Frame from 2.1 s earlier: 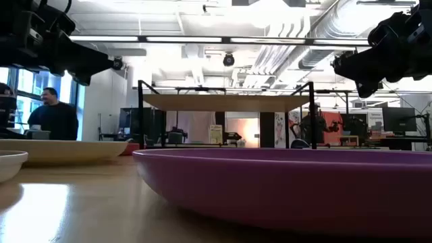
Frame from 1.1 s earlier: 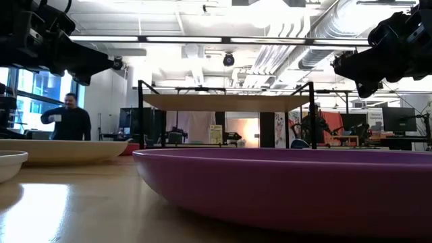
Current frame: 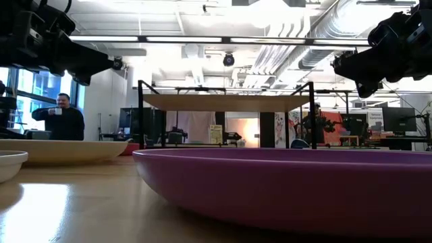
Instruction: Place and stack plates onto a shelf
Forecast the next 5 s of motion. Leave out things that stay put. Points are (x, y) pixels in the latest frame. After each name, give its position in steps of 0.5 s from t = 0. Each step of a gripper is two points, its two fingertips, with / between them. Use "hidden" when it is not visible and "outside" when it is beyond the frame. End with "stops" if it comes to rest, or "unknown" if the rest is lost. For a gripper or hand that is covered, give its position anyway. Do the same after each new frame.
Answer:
robot's left gripper: (113, 64)/(108, 59) (113, 64)/(108, 59) (114, 60)/(110, 54) (117, 40)/(116, 31) (115, 35)/(114, 26) (105, 8)/outside outside outside outside outside (111, 49)/(115, 36)
robot's right gripper: (341, 64)/(336, 70) (341, 64)/(336, 70) (341, 64)/(336, 70) (341, 64)/(336, 70) (341, 64)/(336, 70) (341, 64)/(336, 69) (340, 59)/(336, 66) (338, 32)/(334, 40) outside outside outside

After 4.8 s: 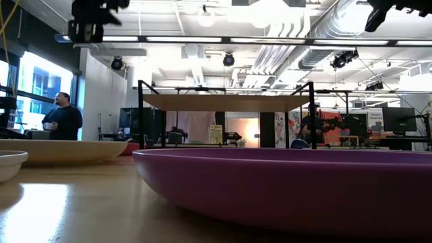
beige plate: (51, 152) (51, 152) (51, 152) (51, 152) (51, 152) (51, 151) (50, 151) (52, 138) (58, 113) (75, 80) (124, 51)
robot's left gripper: (119, 26)/(122, 12) (105, 72)/(111, 61) (94, 104)/(102, 96) (82, 135)/(90, 131) (81, 144)/(89, 142) (75, 158)/(83, 158) (78, 156)/(79, 156) (68, 132)/(68, 132) (71, 90)/(71, 90) (70, 53)/(70, 53) (122, 26)/(122, 26)
robot's right gripper: outside outside outside/(336, 0) outside/(334, 2) outside/(334, 3) outside/(334, 3) outside/(334, 3) outside/(333, 6) outside/(333, 7) stops

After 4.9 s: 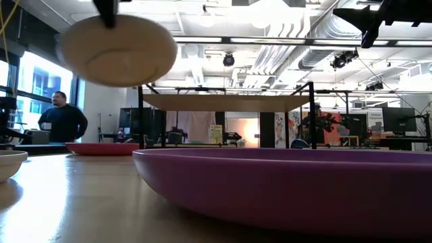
beige plate: (118, 51) (146, 54) (174, 57) (188, 67) (190, 80) (190, 87) (190, 89) stops
robot's left gripper: (114, 29)/(114, 29) (156, 34)/(156, 34) (173, 49)/(172, 49) (177, 60)/(177, 60) (180, 77)/(180, 77) (175, 83)/(175, 83) (174, 83)/(171, 84) (171, 75)/(168, 76) (166, 54)/(164, 52) (160, 23)/(157, 16) outside
robot's right gripper: outside/(333, 10) outside/(332, 11) outside/(332, 11) outside/(332, 12) outside/(332, 16) (336, 3)/(331, 19) (336, 3)/(331, 19) outside/(332, 14) outside outside outside

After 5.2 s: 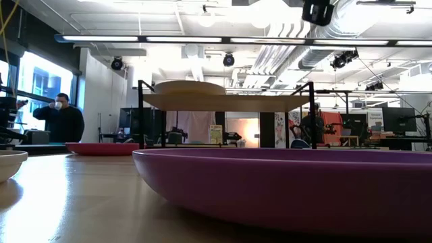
purple plate: (324, 190) (324, 190) (324, 190) (324, 190) (324, 191) (325, 191) (325, 192) (295, 128) (240, 24) (223, 12) (223, 20)
robot's right gripper: outside (301, 34)/(304, 56) (326, 81)/(328, 100) (330, 121)/(333, 136) (321, 151)/(325, 162) (320, 162)/(323, 169) (331, 164)/(331, 164) (310, 129)/(310, 129) (273, 56)/(274, 56) (255, 41)/(255, 41) (249, 44)/(249, 44)

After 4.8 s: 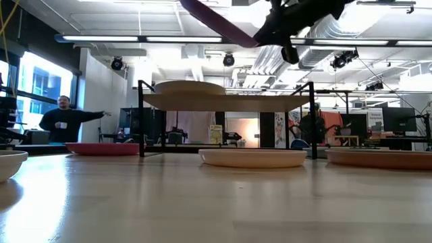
purple plate: (218, 20) (229, 20) (222, 29) (211, 44) (200, 61) (194, 71) (189, 78) (190, 78) (190, 83) stops
robot's left gripper: outside (144, 6)/(145, 2) (143, 11)/(145, 8) (143, 12)/(145, 8) (142, 12)/(145, 8) (143, 12)/(145, 9) (143, 13)/(145, 9) (143, 13)/(145, 9) (143, 13)/(145, 9) (143, 13)/(145, 9) (143, 9)/(146, 5)
robot's right gripper: (249, 44)/(249, 44) (254, 40)/(254, 40) (246, 35)/(246, 35) (233, 50)/(233, 50) (222, 72)/(222, 72) (216, 74)/(216, 74) (215, 80)/(215, 80) (215, 80)/(215, 80) (211, 77)/(214, 80) (217, 66)/(219, 70) (250, 43)/(252, 49)

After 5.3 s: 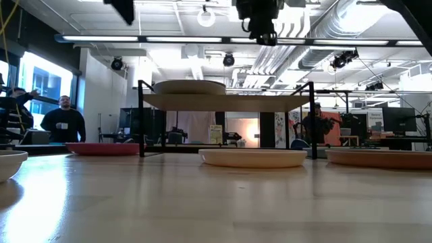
robot's left gripper: (130, 26)/(132, 22) (82, 59)/(82, 57) (59, 95)/(56, 96) (75, 110)/(70, 113) (66, 110)/(67, 113) (74, 112)/(80, 114) (110, 113)/(118, 111) (127, 114)/(134, 113) (118, 126)/(122, 127) (106, 132)/(110, 133) (103, 140)/(107, 141)
robot's right gripper: (249, 29)/(250, 36) (249, 16)/(250, 24) (250, 12)/(250, 20) (247, 13)/(248, 21) (247, 20)/(248, 27) (242, 21)/(243, 28) (239, 30)/(240, 36) stops

